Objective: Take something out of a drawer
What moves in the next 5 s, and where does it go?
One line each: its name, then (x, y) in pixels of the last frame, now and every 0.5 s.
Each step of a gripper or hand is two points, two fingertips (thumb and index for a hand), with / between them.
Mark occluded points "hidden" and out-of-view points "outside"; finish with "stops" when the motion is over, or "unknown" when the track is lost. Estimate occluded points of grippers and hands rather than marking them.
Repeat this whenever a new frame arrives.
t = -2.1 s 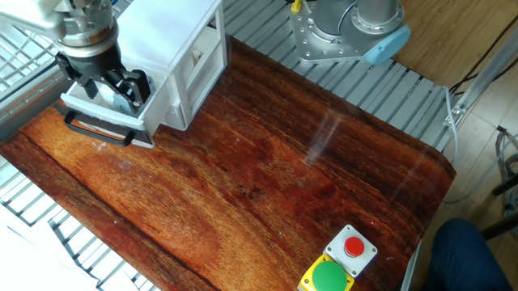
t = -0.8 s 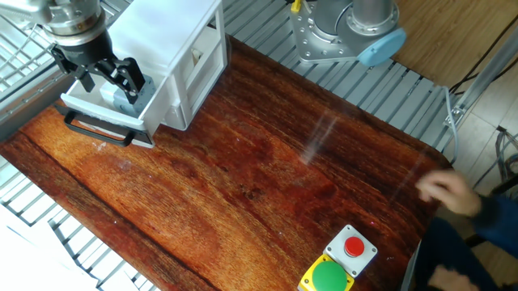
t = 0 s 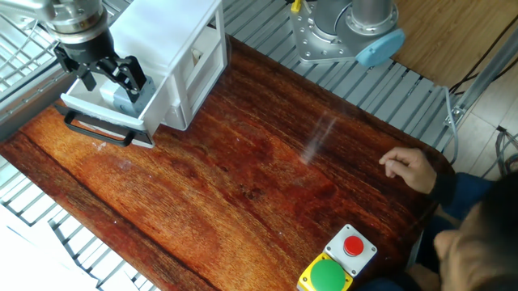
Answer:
grey switch box: (129, 94) (129, 94) (128, 95) (127, 96) (126, 96) (125, 95) (124, 94) (122, 92) (118, 87) (122, 98) (117, 97)
gripper: (133, 98)/(95, 87) (133, 100)/(96, 90) (127, 102)/(102, 95) (115, 100)/(112, 99) (113, 99)/(112, 99) (112, 95)/(111, 94) (111, 93)/(110, 92) (108, 87)/(107, 87) (104, 82)/(104, 82) (104, 77)/(104, 77) (106, 76)/(104, 75)

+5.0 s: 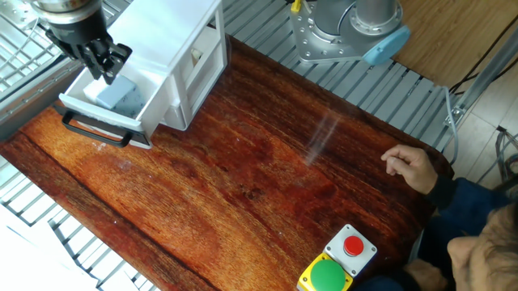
grey switch box: (117, 97) (117, 98) (117, 98) (117, 98) (117, 98) (117, 98) (117, 98) (117, 98) (117, 98) (119, 93) (122, 87)
gripper: (105, 75)/(105, 75) (121, 83)/(87, 72) (122, 90)/(88, 79) (121, 94)/(91, 81) (119, 99)/(90, 84) (121, 99)/(89, 80) (118, 102)/(84, 82) (119, 104)/(85, 84) (117, 107)/(86, 90) (103, 102)/(102, 102) (106, 96)/(106, 96)

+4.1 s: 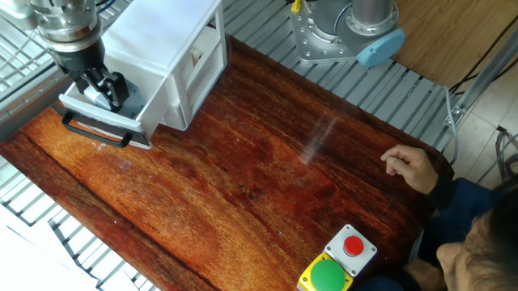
grey switch box: (117, 98) (119, 92) (122, 86) (128, 83) (144, 91) (167, 109) (194, 140) (204, 164) (200, 182) (197, 187) (194, 189)
gripper: (113, 108)/(91, 95) (102, 101)/(102, 101) (108, 92)/(108, 92) (109, 81)/(109, 80) (118, 84)/(118, 84) (152, 111)/(151, 110) (183, 142)/(182, 142) (192, 170)/(192, 170) (186, 188)/(186, 188) (184, 194)/(184, 193) (180, 198)/(177, 196)

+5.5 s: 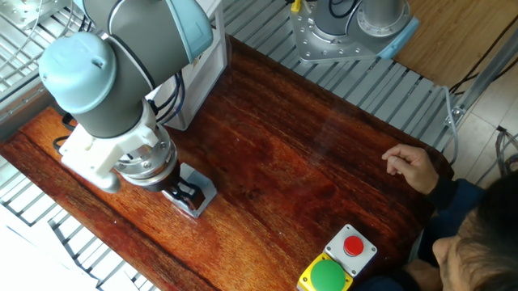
hand on the right: (388, 162)/(382, 158) (388, 162)/(382, 158) (388, 162)/(381, 158) (389, 162)/(381, 158) (389, 162)/(382, 158) (389, 162)/(382, 158) (389, 162)/(382, 158) (389, 162)/(382, 158) (391, 162)/(384, 160) (393, 163)/(387, 165) (395, 163)/(389, 169)
gripper: (190, 204)/(162, 187) (194, 207)/(158, 186) (194, 206)/(158, 186) (192, 202)/(156, 182) (185, 194)/(159, 178) (176, 192)/(176, 191) (160, 185)/(160, 184) (152, 180)/(152, 180) (151, 179)/(151, 179) (148, 181)/(148, 180) (133, 186)/(133, 186)

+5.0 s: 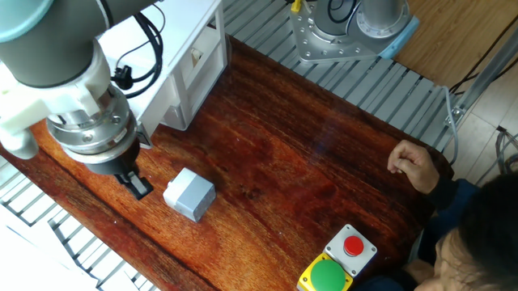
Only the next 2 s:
gripper: (137, 185)/(136, 185) (122, 185)/(122, 184) (118, 188)/(118, 187) (123, 188)/(122, 187) (125, 189)/(125, 189)

